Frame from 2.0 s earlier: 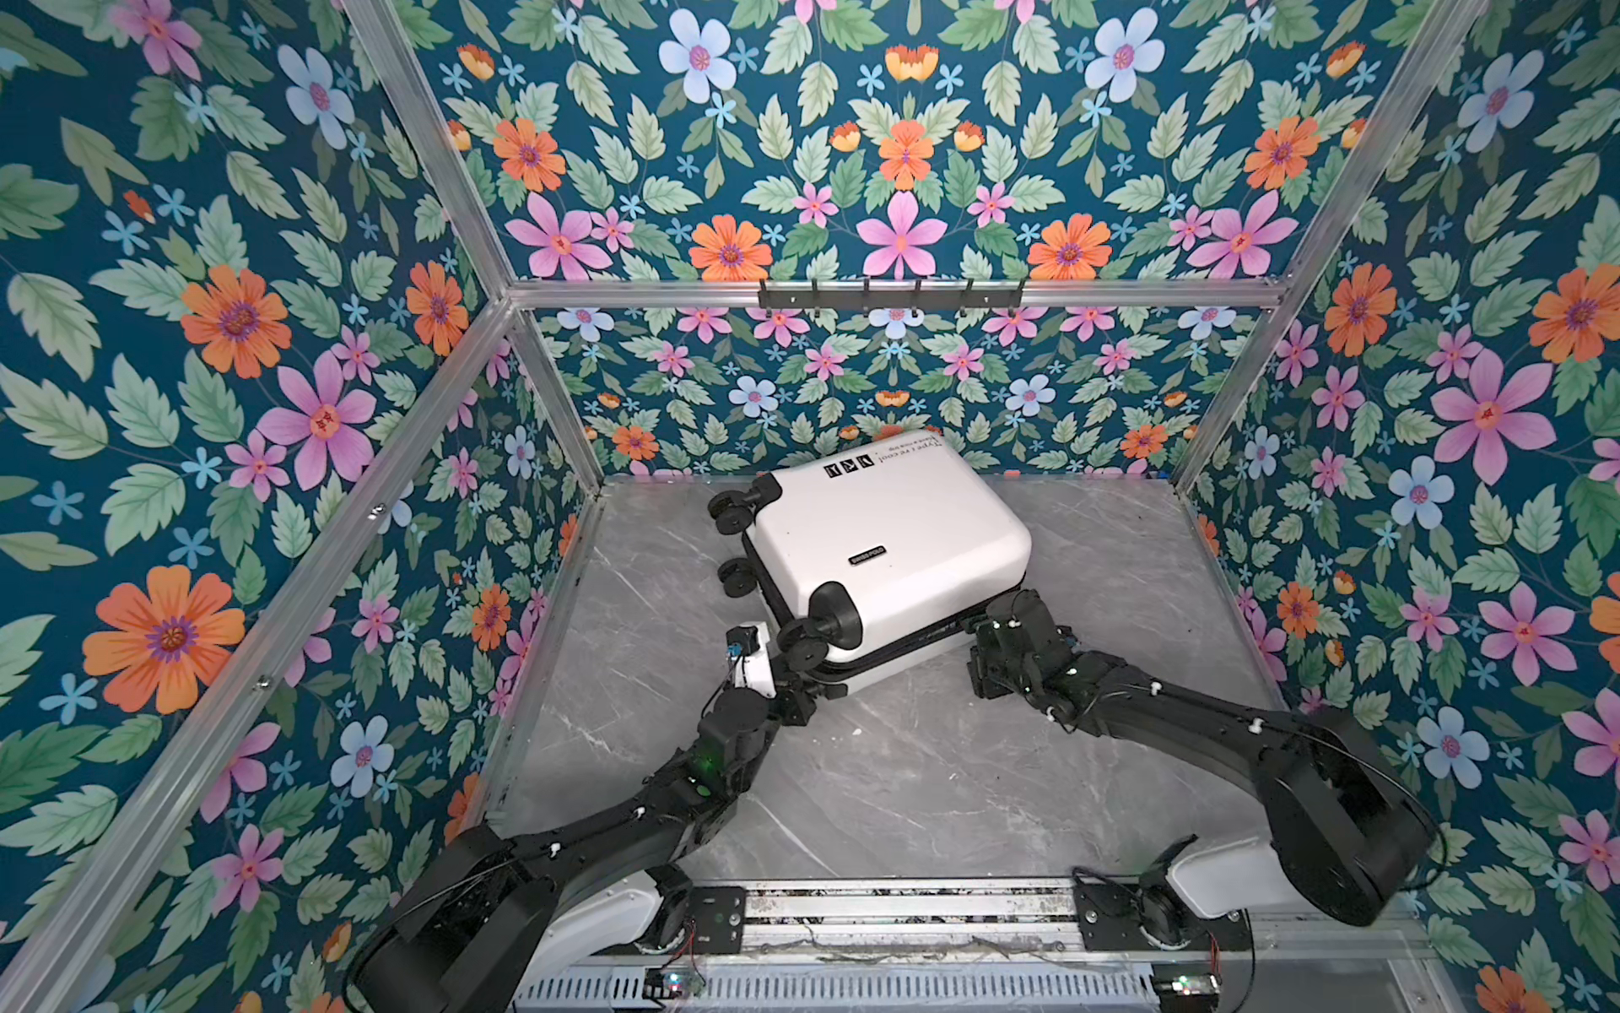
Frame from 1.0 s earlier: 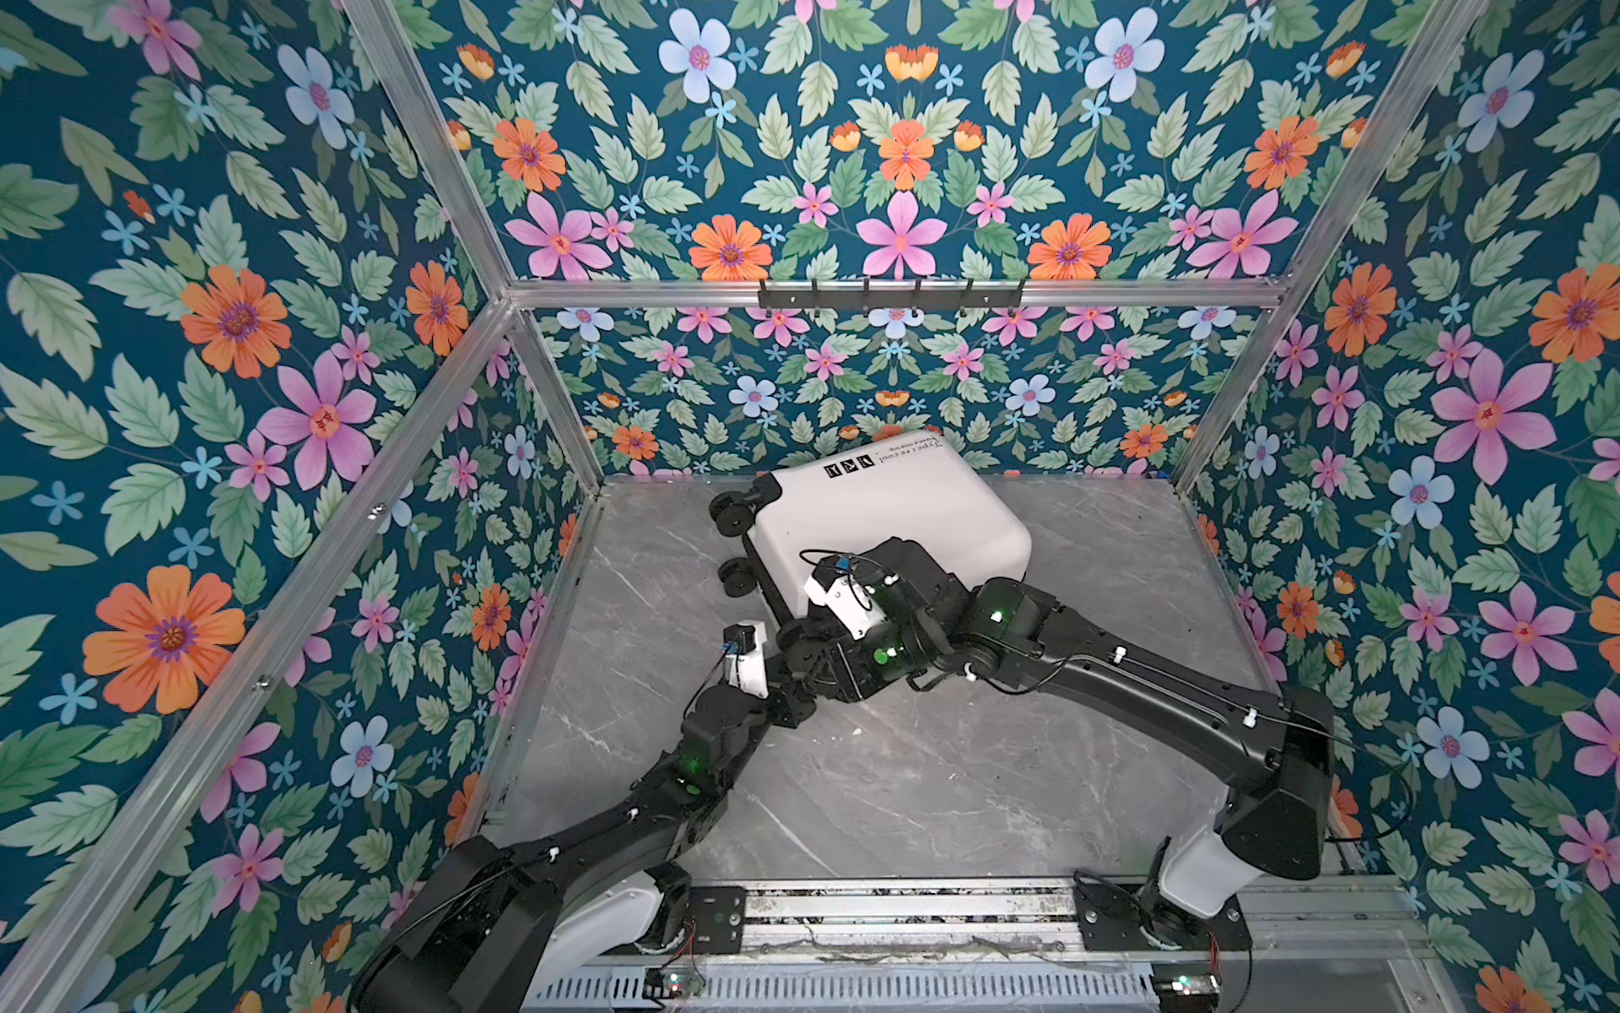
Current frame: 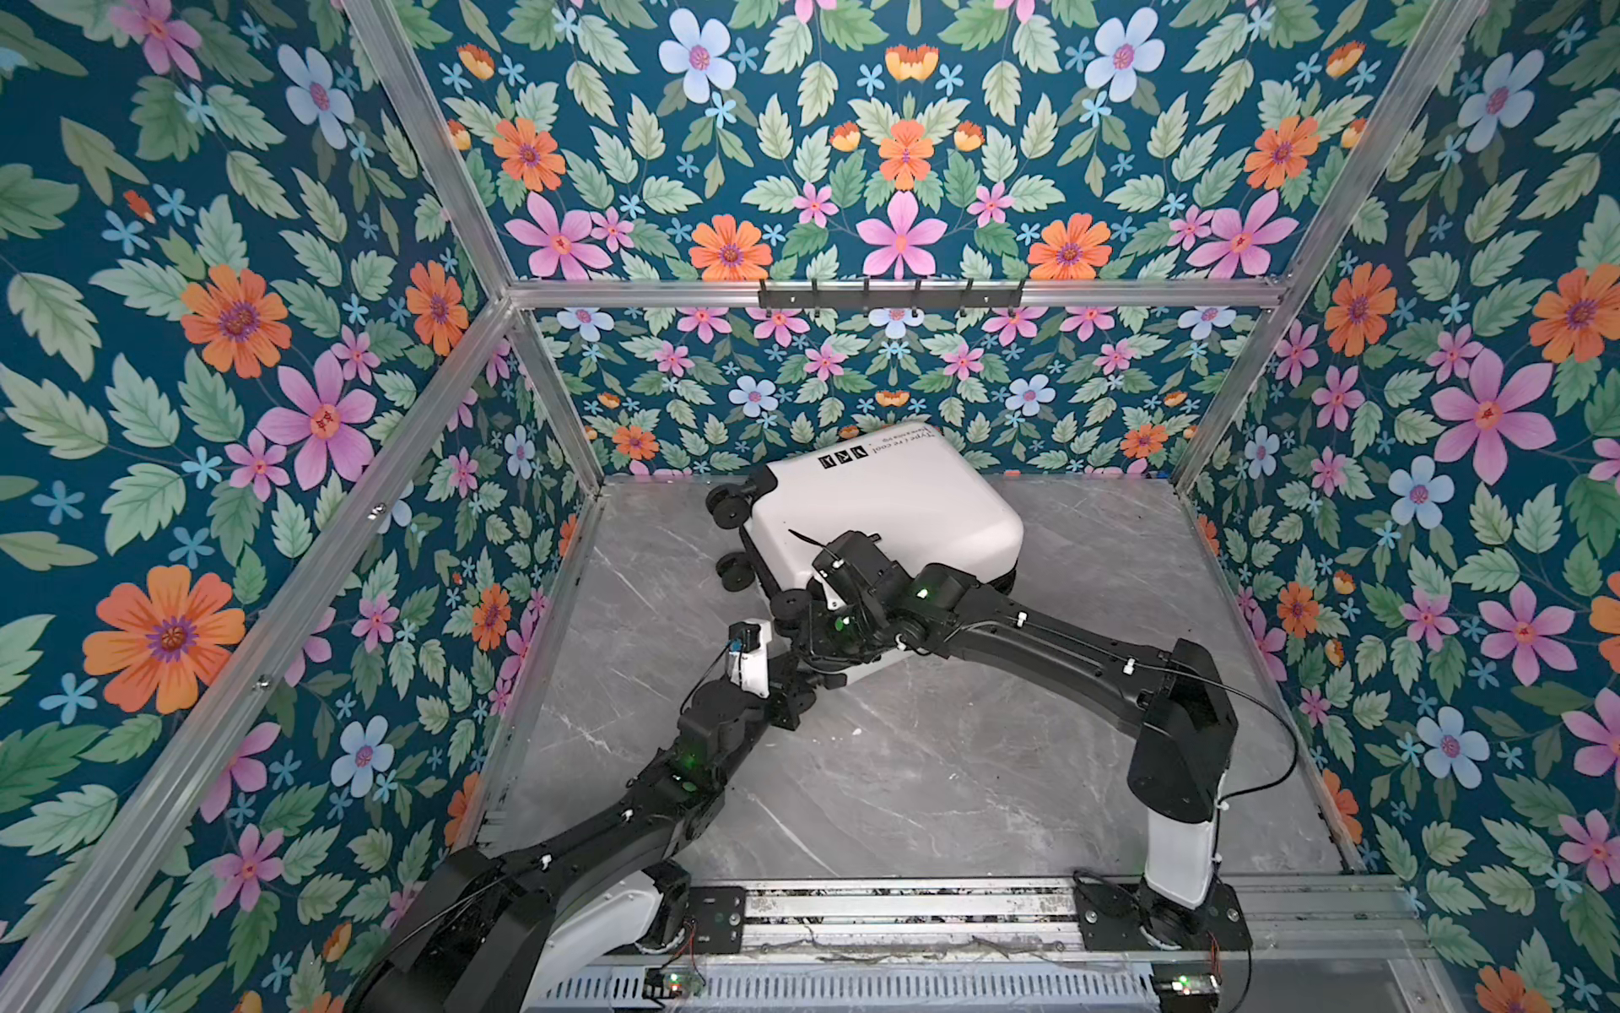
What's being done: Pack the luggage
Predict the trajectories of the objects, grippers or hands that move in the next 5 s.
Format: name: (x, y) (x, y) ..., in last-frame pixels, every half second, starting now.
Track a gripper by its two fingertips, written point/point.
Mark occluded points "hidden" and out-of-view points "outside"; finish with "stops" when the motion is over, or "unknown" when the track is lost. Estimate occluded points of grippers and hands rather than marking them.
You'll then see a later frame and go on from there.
white wheeled suitcase: (876, 552) (868, 539) (883, 532) (855, 537) (828, 541) (806, 536) (803, 534) (807, 535) (818, 537) (843, 539) (872, 542)
robot's left gripper: (801, 656)/(801, 656) (818, 660)/(818, 660) (840, 641)/(840, 641) (786, 640)/(786, 640) (712, 616)/(712, 616) (678, 608)/(678, 608) (682, 606)/(682, 606) (690, 608)/(690, 608) (695, 609)/(695, 609) (740, 624)/(740, 624) (765, 622)/(765, 622)
robot's right gripper: (795, 644)/(812, 646) (787, 628)/(801, 630) (826, 580)/(854, 589) (1032, 555)/(1060, 584) (994, 539)/(1011, 564) (951, 530)/(964, 553) (938, 527)/(947, 545) (919, 541)/(926, 563) (923, 548)/(924, 551) (970, 565)/(972, 569) (1005, 595)/(1006, 597)

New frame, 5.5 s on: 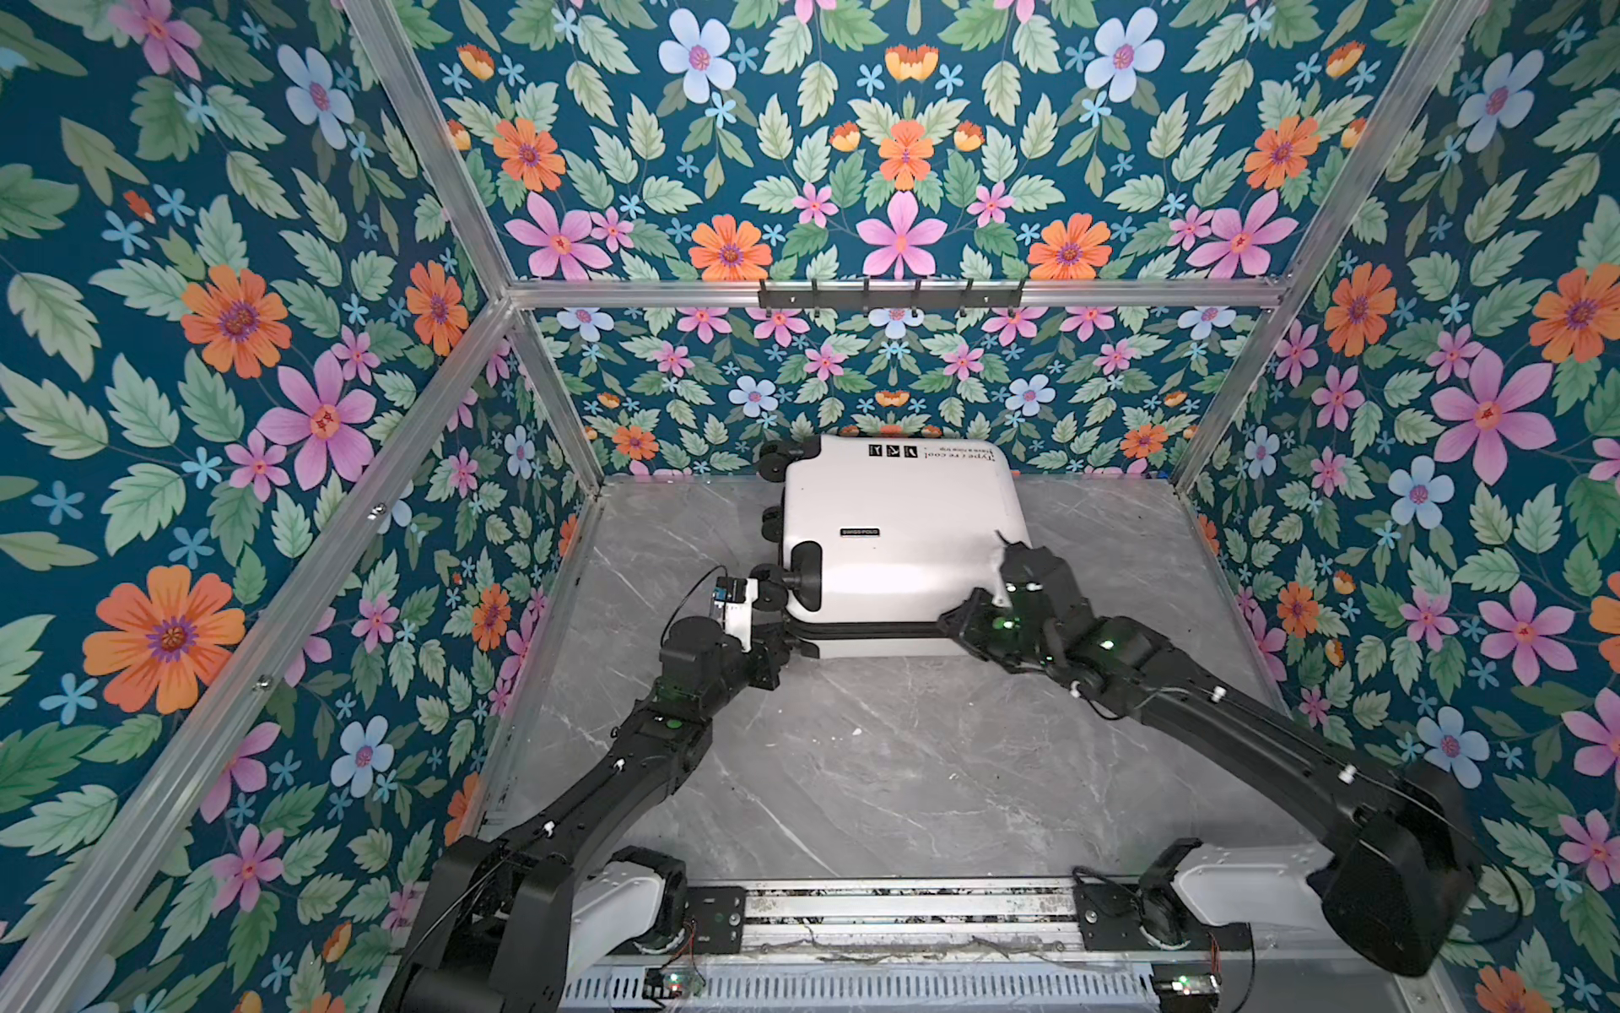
robot's left gripper: (784, 626)/(784, 626) (787, 628)/(787, 628) (787, 627)/(787, 627) (788, 624)/(788, 624) (788, 623)/(788, 623) (789, 631)/(789, 631) (816, 635)/(816, 635) (795, 625)/(795, 625) (764, 609)/(764, 609) (761, 607)/(761, 607) (787, 616)/(787, 616)
robot's right gripper: (940, 620)/(942, 621) (805, 612)/(806, 612) (798, 578)/(839, 570) (814, 606)/(848, 556) (787, 594)/(814, 542) (770, 584)/(802, 538) (771, 586)/(810, 548) (796, 560)/(845, 515) (772, 600)/(810, 544) (775, 589)/(810, 532) (783, 579)/(816, 527)

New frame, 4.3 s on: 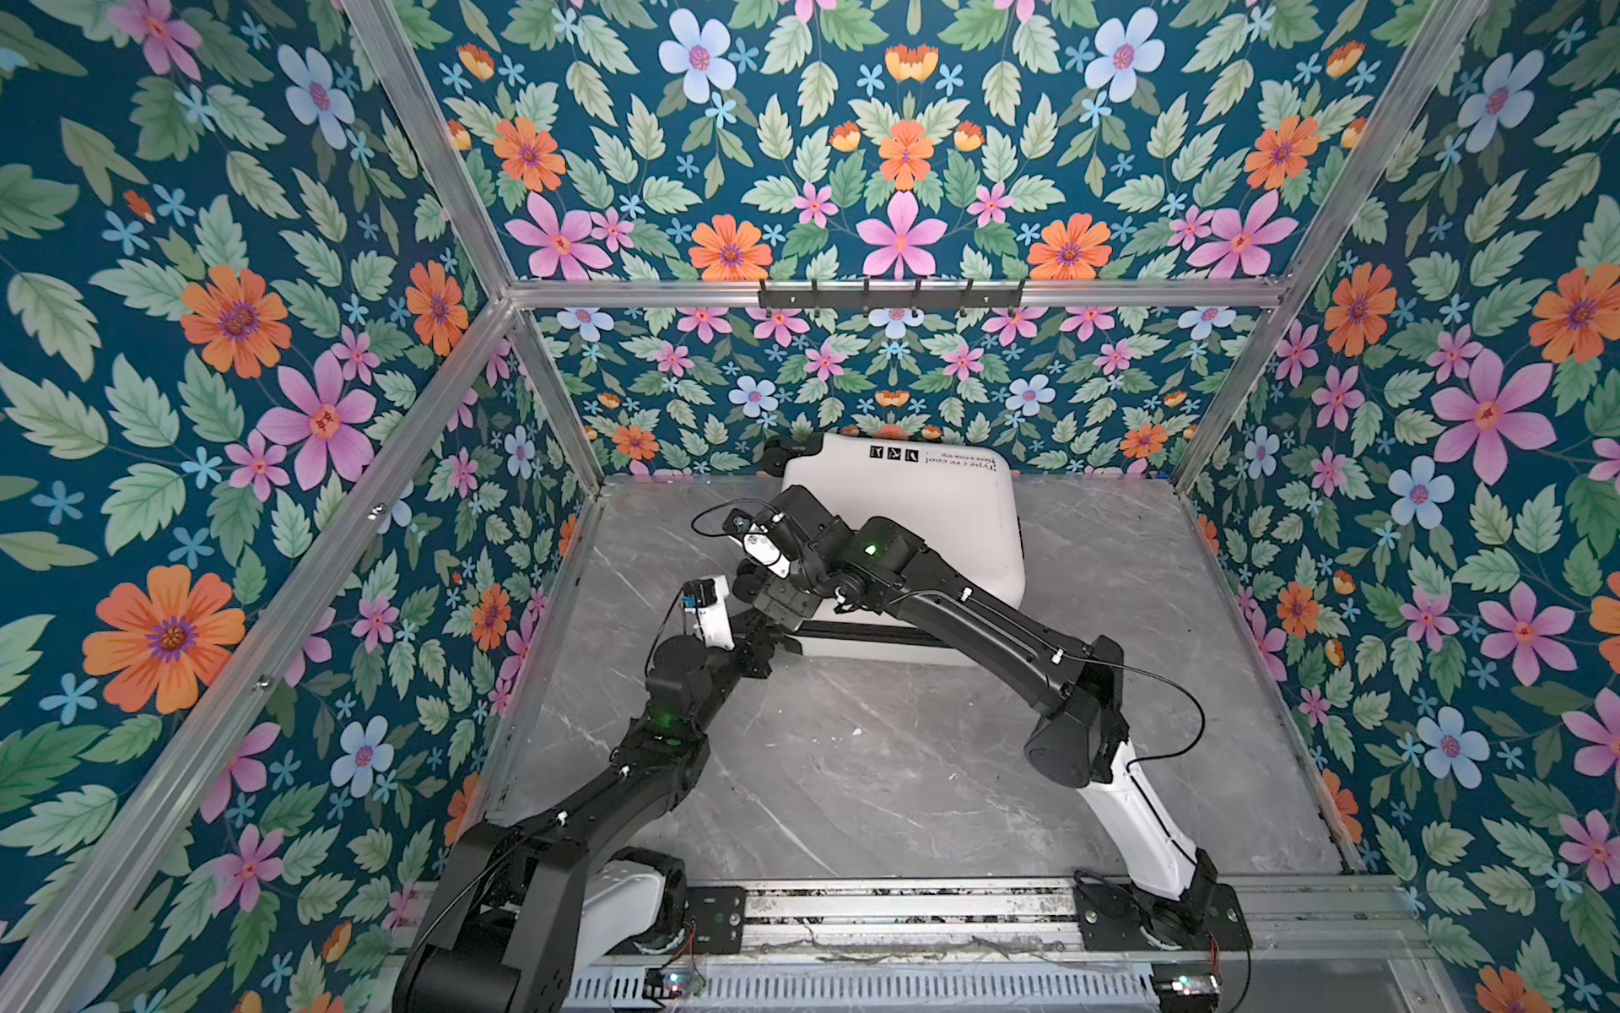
white wheeled suitcase: (894, 547) (897, 544) (906, 539) (906, 544) (904, 544) (875, 543) (854, 540) (852, 539) (842, 537) stops
robot's left gripper: (762, 606)/(762, 606) (769, 611)/(769, 611) (813, 627)/(813, 627) (818, 636)/(818, 636) (804, 627)/(804, 627) (743, 605)/(743, 605) (724, 585)/(724, 585) stops
robot's right gripper: (771, 598)/(806, 541) (777, 583)/(810, 528) (792, 576)/(825, 527) (794, 570)/(842, 520) (1033, 529)/(1086, 555) (1030, 537)/(1055, 577) (986, 568)/(998, 591) (976, 577)/(987, 598) (962, 571)/(965, 578) (951, 580)/(961, 600) (945, 575)/(947, 580)

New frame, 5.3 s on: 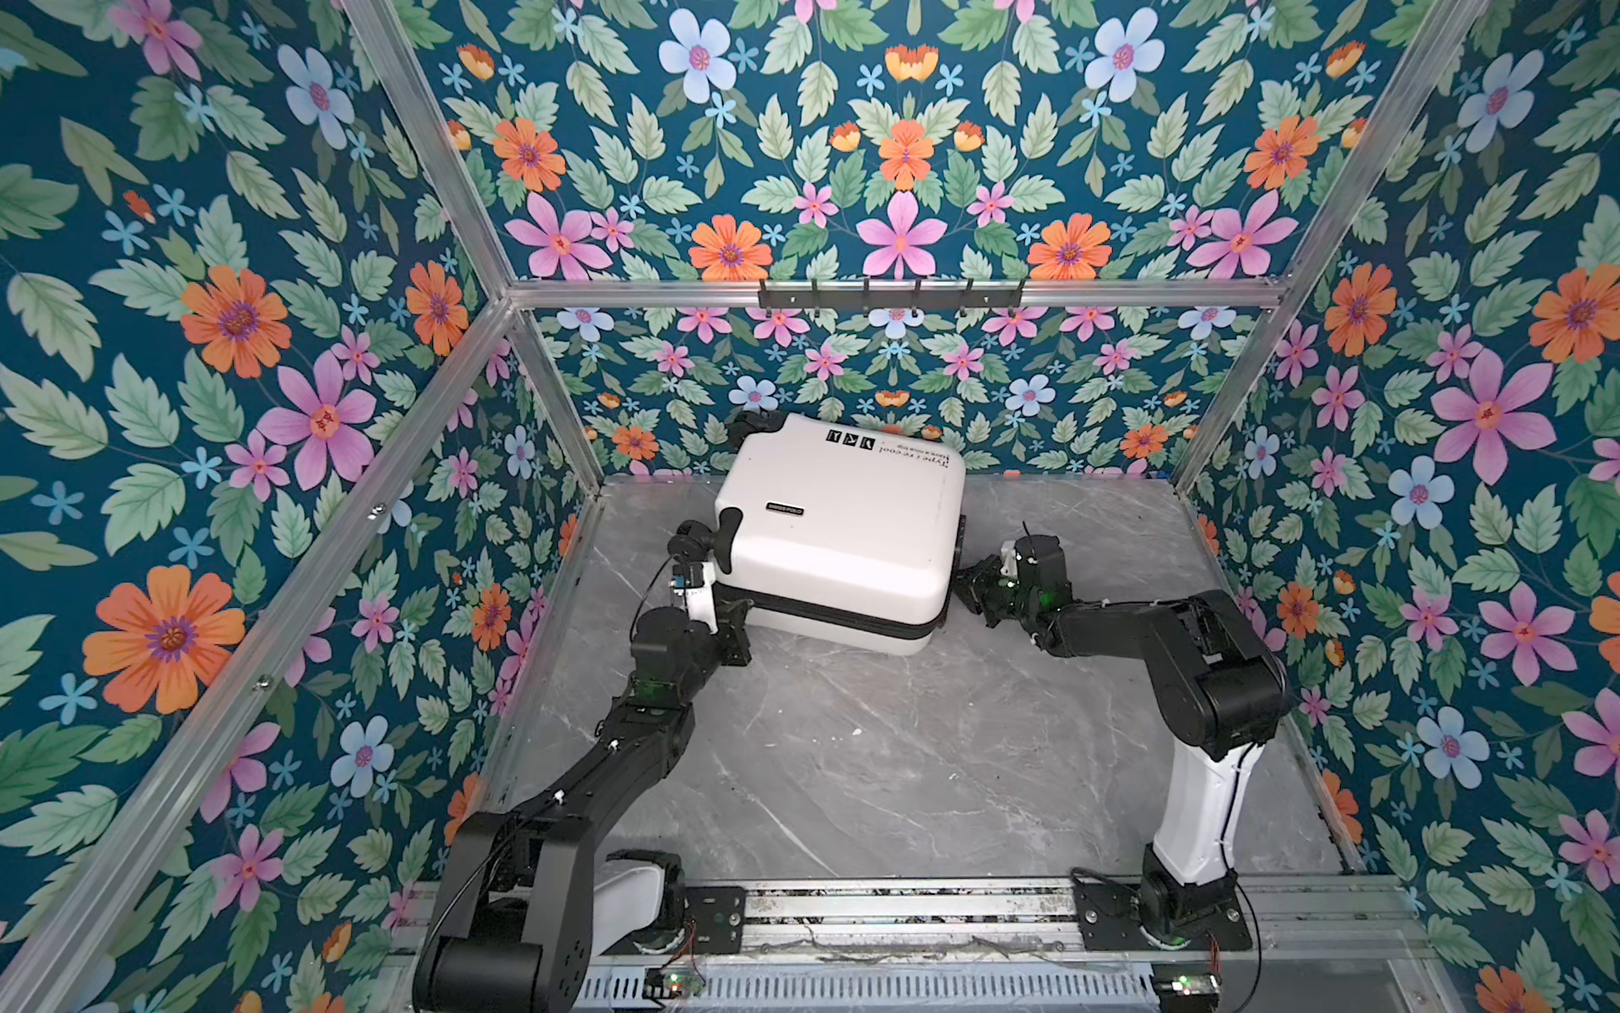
robot's left gripper: (747, 603)/(747, 603) (867, 640)/(867, 640) (891, 640)/(891, 640) (810, 646)/(849, 657) (803, 717)/(840, 733) (830, 683)/(863, 699) (847, 697)/(876, 717) (854, 690)/(877, 704) (860, 688)/(880, 697) (865, 686)/(871, 689) (858, 691)/(858, 691)
robot's right gripper: (945, 576)/(947, 580) (916, 589)/(918, 594) (916, 627)/(918, 632) (918, 644)/(921, 648) stops

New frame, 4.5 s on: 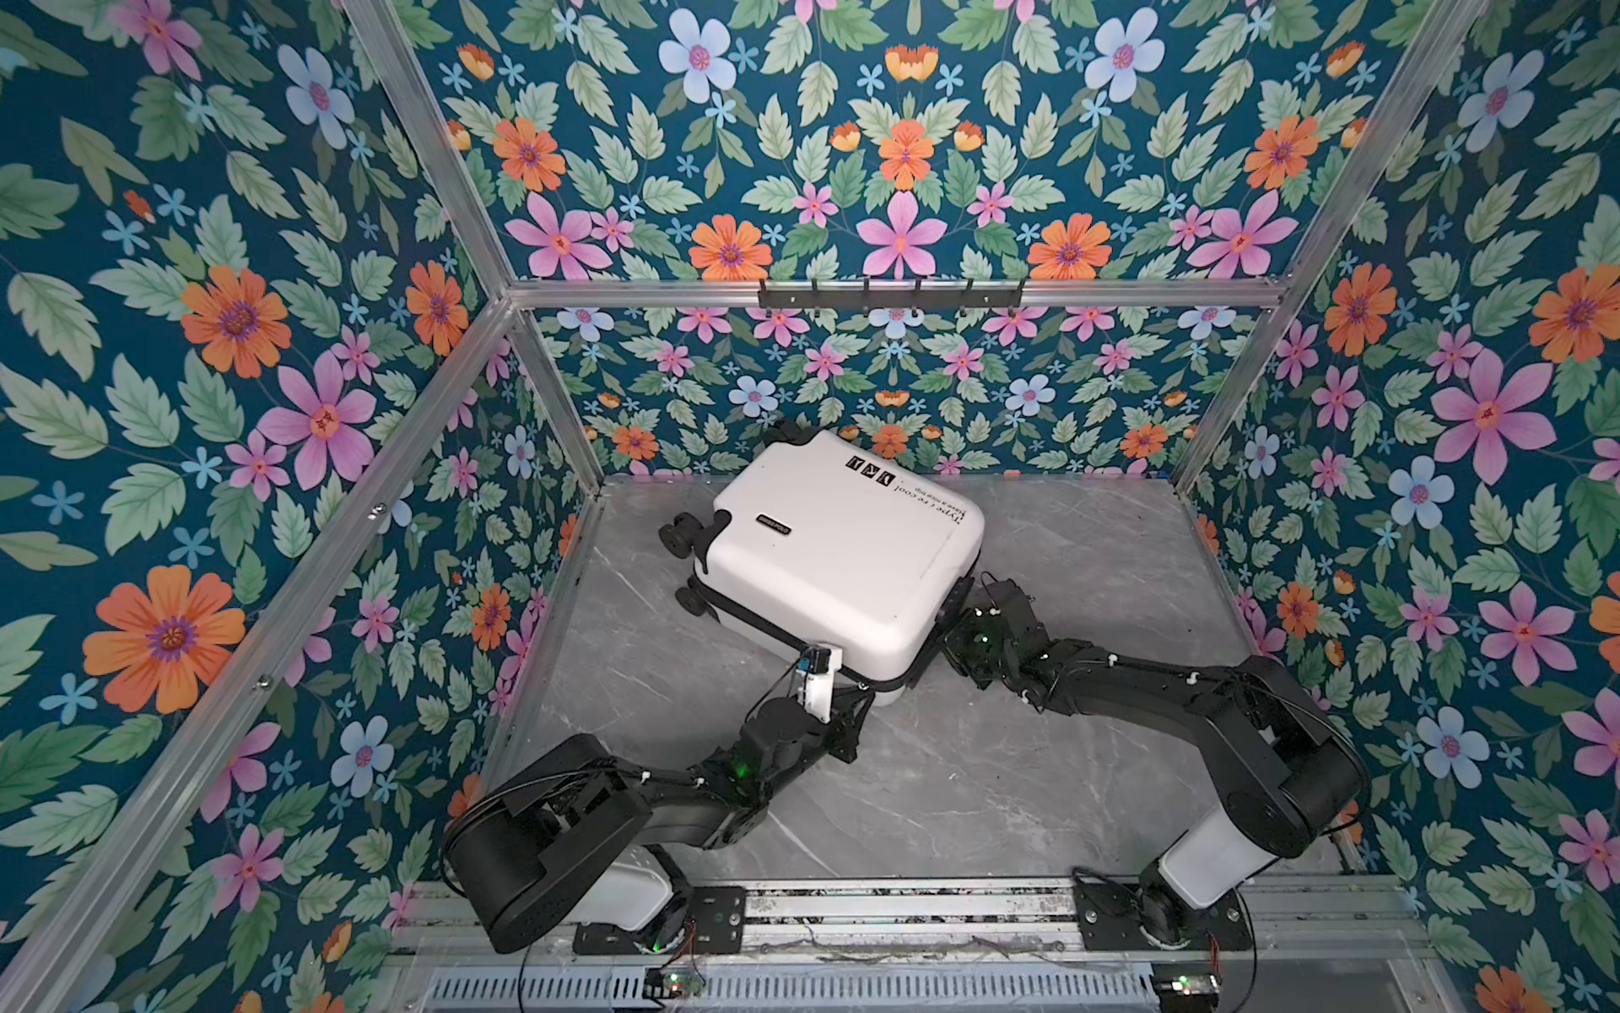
white wheeled suitcase: (830, 555) (820, 552) (809, 550) (782, 558) (751, 568) (735, 575) (734, 575) (747, 567) (772, 566) (785, 581) (766, 582)
robot's left gripper: (865, 686)/(871, 689) (858, 691)/(858, 691) (875, 699)/(875, 699) (850, 690)/(850, 690) (722, 715)/(722, 715) (691, 720)/(691, 720) (698, 717)/(698, 717) (720, 709)/(720, 709) (814, 692)/(814, 692) (875, 745)/(875, 745) (731, 716)/(731, 716)
robot's right gripper: (932, 639)/(935, 643) (925, 643)/(928, 648) (909, 643)/(912, 648) (910, 627)/(923, 653) (925, 587)/(945, 617) (868, 536)/(884, 564) (851, 508)/(868, 537) (839, 504)/(855, 526) (887, 518)/(901, 536) (952, 565)/(967, 583) (934, 626)/(961, 632)

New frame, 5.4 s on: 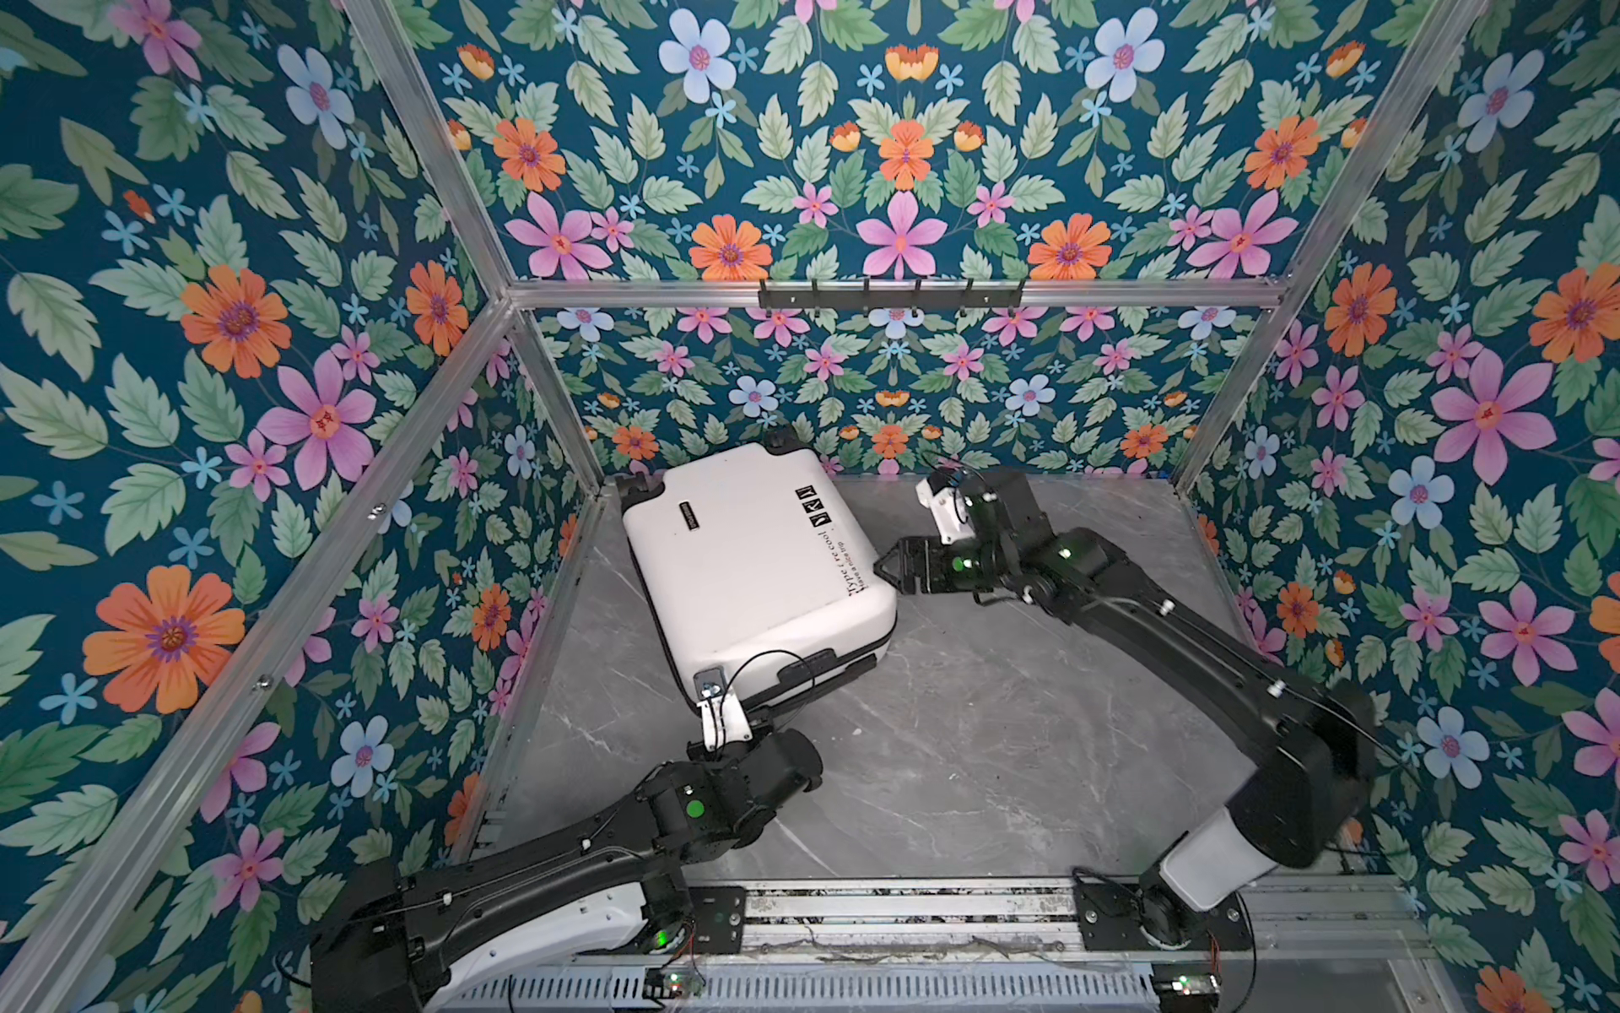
robot's left gripper: (741, 709)/(741, 709) (756, 702)/(756, 702) (800, 688)/(800, 688) (879, 642)/(879, 642) (907, 630)/(936, 634) (822, 590)/(896, 586) (713, 594)/(780, 568) (723, 578)/(787, 551) (728, 567)/(791, 541) (764, 517)/(831, 502) (881, 496)/(932, 507)
robot's right gripper: (875, 569)/(918, 568) (850, 576)/(896, 578) (855, 590)/(893, 606) (844, 597)/(881, 616) (884, 586)/(919, 611) (925, 665)/(955, 671) (897, 682)/(917, 675) (879, 663)/(895, 657) (879, 665)/(894, 660) (900, 670)/(918, 667) (898, 662)/(925, 657)

